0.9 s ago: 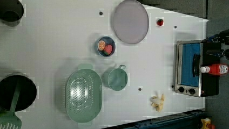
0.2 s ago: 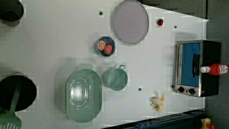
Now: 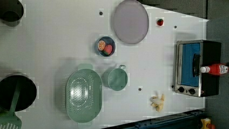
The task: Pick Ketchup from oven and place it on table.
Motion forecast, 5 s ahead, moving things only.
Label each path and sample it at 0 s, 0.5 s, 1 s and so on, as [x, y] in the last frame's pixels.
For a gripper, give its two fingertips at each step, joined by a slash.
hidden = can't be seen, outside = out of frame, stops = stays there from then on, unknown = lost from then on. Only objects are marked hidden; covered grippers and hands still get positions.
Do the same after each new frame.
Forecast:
red ketchup bottle: [216, 69] [216, 69] [216, 69] [216, 69] [216, 69] [216, 69] hidden [208, 50] [186, 55] [164, 60] [148, 63]
black robot gripper: [227, 64]/[228, 77] [221, 62]/[228, 77] outside outside [219, 62]/[219, 77] [218, 63]/[218, 76] outside [205, 42]/[215, 57] [184, 47]/[193, 61] [163, 52]/[171, 64] [146, 56]/[155, 67]

